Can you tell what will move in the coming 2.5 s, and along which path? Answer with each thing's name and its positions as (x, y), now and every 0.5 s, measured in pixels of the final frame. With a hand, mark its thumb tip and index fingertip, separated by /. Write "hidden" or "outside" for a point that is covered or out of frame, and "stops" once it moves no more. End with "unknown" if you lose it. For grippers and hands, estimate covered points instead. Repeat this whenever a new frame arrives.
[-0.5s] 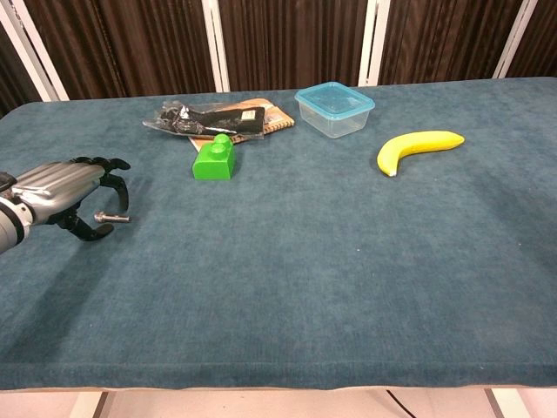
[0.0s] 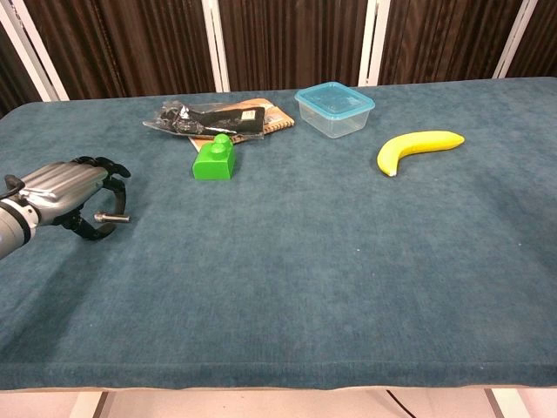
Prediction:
small metal bolt: (112, 218) (120, 214) (109, 202) (101, 208) (94, 208) (95, 208)
robot hand: (115, 226)/(119, 215) (125, 221)/(127, 211) (116, 207)/(117, 198) (107, 213)/(109, 204) (96, 212)/(98, 206) (91, 204)/(103, 163)

